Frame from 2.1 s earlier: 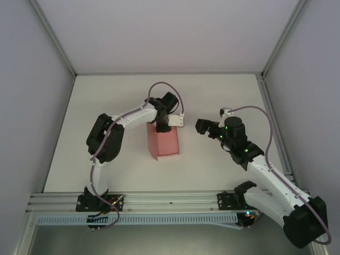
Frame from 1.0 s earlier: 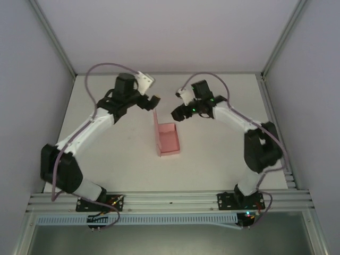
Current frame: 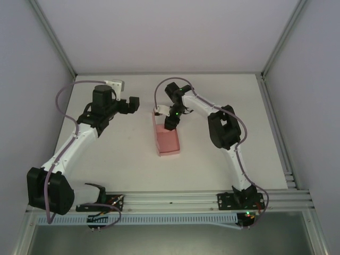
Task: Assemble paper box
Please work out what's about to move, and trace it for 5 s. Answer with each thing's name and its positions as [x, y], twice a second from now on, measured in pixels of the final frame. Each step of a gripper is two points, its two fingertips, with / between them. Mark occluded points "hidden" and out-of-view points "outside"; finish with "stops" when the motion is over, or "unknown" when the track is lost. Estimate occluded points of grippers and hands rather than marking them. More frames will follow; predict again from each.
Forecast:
pink paper box: [167, 138] [162, 133] [161, 108] [162, 96] [162, 98] [161, 102] [167, 116] [168, 119] [168, 120] [169, 116] [169, 111]
robot's left gripper: [116, 96]/[135, 98] [117, 97]/[135, 99] [118, 97]/[133, 96] [146, 94]/[157, 99] [144, 86]/[157, 91] [132, 94]/[148, 96] [101, 102]/[120, 99] [116, 102]/[133, 103] [143, 100]/[155, 110] [150, 106]/[154, 111] [154, 107]/[154, 107]
robot's right gripper: [165, 129]/[166, 123] [164, 125]/[164, 124] [166, 94]/[166, 93] [162, 96]/[162, 96] [161, 90]/[162, 90] [172, 99]/[173, 99] [182, 130]/[183, 130] [177, 126]/[188, 127] [179, 108]/[197, 103] [183, 112]/[188, 108] [185, 111]/[185, 111]

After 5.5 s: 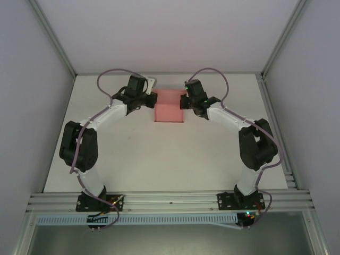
pink paper box: [169, 106] [168, 108] [168, 111] [167, 117] [167, 121] [167, 123] [167, 124] [166, 125] [166, 128] stops
robot's left gripper: [156, 97]/[156, 97] [159, 95]/[159, 95] [156, 104]/[156, 104] [155, 112]/[156, 112] [144, 123]/[158, 125] [134, 108]/[152, 107] [144, 112]/[158, 109] [151, 120]/[159, 117] [153, 121]/[159, 119] stops
robot's right gripper: [184, 99]/[184, 99] [181, 99]/[182, 99] [179, 104]/[180, 104] [181, 113]/[181, 113] [181, 117]/[181, 117] [181, 118]/[181, 118] [180, 119]/[180, 119] [177, 131]/[184, 128] [179, 139]/[196, 132] [183, 129]/[200, 129] [177, 127]/[182, 129]

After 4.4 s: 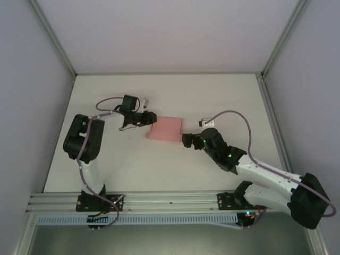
pink paper box: [166, 129] [166, 130] [165, 130] [164, 131] [163, 128] [166, 122] [178, 117] [177, 116] [175, 116] [171, 121] [166, 128]
robot's left gripper: [154, 121]/[158, 120] [154, 121]/[158, 120] [154, 121]/[156, 120] [151, 122]/[151, 122] [150, 122]/[151, 121] [144, 99]/[155, 102] [167, 112]/[172, 132] [166, 111]/[170, 131] [168, 115]/[169, 122] [163, 118]/[163, 125] [156, 128]/[156, 134]
robot's right gripper: [185, 134]/[204, 131] [175, 127]/[185, 129] [176, 126]/[182, 128] [173, 125]/[183, 130] [168, 125]/[173, 129] [172, 119]/[175, 123] [188, 112]/[191, 118] [188, 109]/[189, 117] [187, 111]/[189, 121] [203, 97]/[213, 108] [181, 119]/[192, 113]

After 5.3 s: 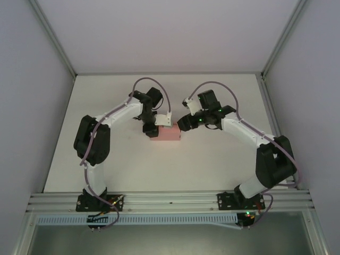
robot's left gripper: [156, 129]/[156, 135] [156, 129]/[156, 135] [156, 128]/[156, 134] [156, 128]/[156, 133] [160, 116]/[162, 131] [144, 110]/[150, 123] [145, 117]/[148, 124] [149, 120]/[149, 120] [153, 115]/[153, 115] [155, 116]/[155, 116] [152, 122]/[153, 122]
robot's right gripper: [177, 124]/[185, 119] [181, 125]/[181, 124] stops

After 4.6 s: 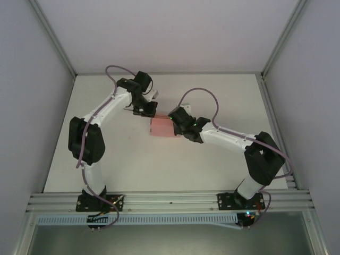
pink paper box: [165, 126] [167, 128] stops
robot's left gripper: [154, 117]/[154, 117] [152, 123]/[154, 123] [155, 123]/[156, 124] [155, 124]/[158, 124] [154, 124]/[163, 128] [143, 117]/[157, 117] [153, 126]/[159, 125] [157, 125]/[158, 125] [157, 125]/[158, 124] [147, 113]/[160, 111] [106, 83]/[127, 81]
robot's right gripper: [181, 124]/[181, 124] [181, 125]/[181, 125] [173, 125]/[185, 123] [180, 116]/[190, 118] [182, 122]/[189, 124] [182, 122]/[189, 124] [182, 123]/[188, 125] [183, 124]/[186, 124] [185, 123]/[187, 123] [180, 120]/[191, 119] [171, 106]/[186, 100]

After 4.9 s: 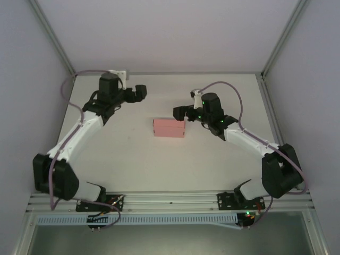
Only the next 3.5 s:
pink paper box: [169, 128] [169, 128] [169, 128] [169, 124] [171, 122] [175, 124] stops
robot's left gripper: [125, 88]/[143, 87] [91, 92]/[114, 89] [91, 92]/[114, 91] [92, 94]/[114, 92] [91, 94]/[114, 92] [93, 95]/[115, 93] [93, 96]/[115, 94] [94, 114]/[113, 113]
robot's right gripper: [174, 110]/[189, 106] [161, 117]/[170, 100] [167, 136]/[168, 118] [170, 129]/[170, 122] [173, 124]/[173, 117] [176, 135]/[177, 118] [181, 132]/[187, 114] [220, 120]/[240, 118]

